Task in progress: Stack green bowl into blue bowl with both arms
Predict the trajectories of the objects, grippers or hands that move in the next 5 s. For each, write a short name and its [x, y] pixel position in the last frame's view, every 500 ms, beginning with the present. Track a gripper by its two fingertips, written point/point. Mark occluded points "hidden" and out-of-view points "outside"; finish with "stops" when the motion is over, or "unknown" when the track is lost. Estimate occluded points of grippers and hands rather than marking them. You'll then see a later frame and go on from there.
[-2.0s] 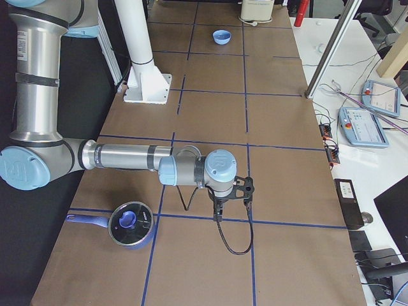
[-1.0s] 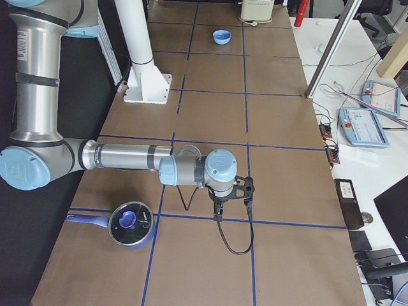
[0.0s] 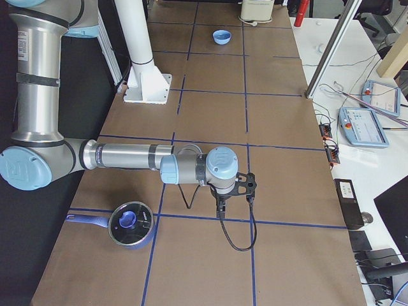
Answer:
blue bowl: [222, 37] [222, 37] [222, 37] [222, 37] [222, 37] [222, 37] [225, 39] [232, 42] [239, 46] [232, 64] [224, 83]
robot's left gripper: outside outside/[233, 1] [232, 8]/[232, 12] [229, 22]/[230, 26] [225, 30]/[226, 34] [223, 33]/[224, 36] [223, 33]/[223, 34] [231, 29]/[231, 30] [236, 44]/[236, 44] [230, 67]/[230, 67] [221, 79]/[221, 80]
robot's right gripper: [223, 189]/[221, 212] [232, 179]/[231, 201] [236, 172]/[235, 195] [237, 171]/[235, 194] [237, 172]/[235, 195] [237, 172]/[235, 194] [237, 172]/[235, 194] [236, 172]/[234, 194] [236, 172]/[234, 194] [235, 170]/[233, 191] [236, 166]/[233, 186]

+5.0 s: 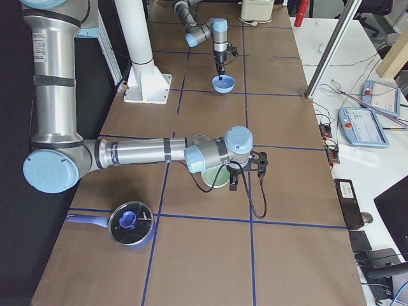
green bowl: [215, 176] [215, 176] [215, 176] [215, 176] [215, 173] [215, 170] [215, 167] [222, 141] [229, 115] [235, 89] [227, 84]
robot's left gripper: [221, 80]/[221, 80] [219, 77]/[220, 79] [222, 54]/[226, 59] [225, 41]/[228, 46] [229, 32]/[231, 37] [232, 24]/[234, 29] [233, 14]/[232, 20] [232, 6]/[230, 12] [231, 3]/[230, 9] stops
robot's right gripper: [236, 166]/[233, 186] [235, 165]/[233, 185] [233, 165]/[231, 185] [225, 173]/[224, 191] [221, 177]/[219, 194] [219, 182]/[218, 191] [220, 178]/[220, 179] [232, 153]/[231, 154] [239, 121]/[239, 122] [232, 97]/[232, 98] [222, 86]/[222, 87]

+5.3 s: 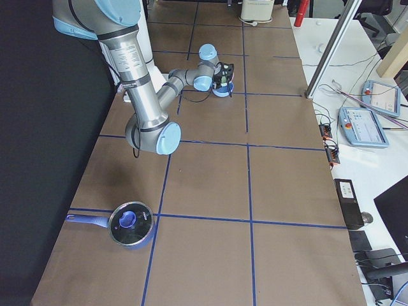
robot's left gripper: [231, 2]/[231, 9] [230, 2]/[230, 8] [230, 2]/[230, 8] [231, 0]/[230, 7] outside/[230, 2] outside stops
robot's right gripper: [220, 86]/[220, 87] [223, 87]/[222, 88] [226, 83]/[224, 92] [235, 85]/[233, 99] [240, 114]/[242, 129] [228, 157]/[233, 175] [223, 177]/[228, 197] [221, 192]/[223, 214] [218, 198]/[218, 221] stops

